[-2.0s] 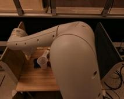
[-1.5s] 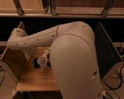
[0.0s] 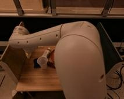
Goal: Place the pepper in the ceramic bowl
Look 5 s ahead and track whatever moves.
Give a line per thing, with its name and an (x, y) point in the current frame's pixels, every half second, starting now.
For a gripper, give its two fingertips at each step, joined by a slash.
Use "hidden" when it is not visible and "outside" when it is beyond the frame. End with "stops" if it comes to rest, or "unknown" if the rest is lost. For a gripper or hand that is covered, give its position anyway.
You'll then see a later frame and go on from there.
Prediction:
robot's right gripper: (30, 57)/(42, 48) (37, 52)/(50, 45) (43, 60)/(53, 49) (43, 61)/(52, 50) (47, 64)/(58, 55) (53, 71)/(62, 62) (49, 71)/(57, 63) (49, 72)/(57, 63) (47, 74)/(53, 64) (48, 73)/(52, 63) (48, 73)/(52, 63)

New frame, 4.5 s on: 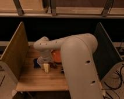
clear plastic cup: (43, 63) (43, 63) (43, 63) (43, 63) (43, 63) (43, 63) (42, 63) (41, 63) (41, 63) (41, 63) (40, 63)
robot's right gripper: (48, 73)/(52, 63) (48, 73)/(52, 63) (50, 74)/(53, 63) (49, 74)/(52, 63) (51, 74)/(53, 64) (51, 74)/(52, 64) (51, 74)/(52, 64) (51, 74)/(52, 66) (52, 71)/(52, 68) (52, 69)/(52, 68) (54, 61)/(54, 61)

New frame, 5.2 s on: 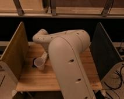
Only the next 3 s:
robot's right gripper: (56, 58)/(57, 58) (63, 55)/(64, 54) (64, 54)/(65, 54) (62, 55)/(62, 55) (63, 54)/(63, 53) (61, 57)/(64, 50) (60, 58)/(64, 48)

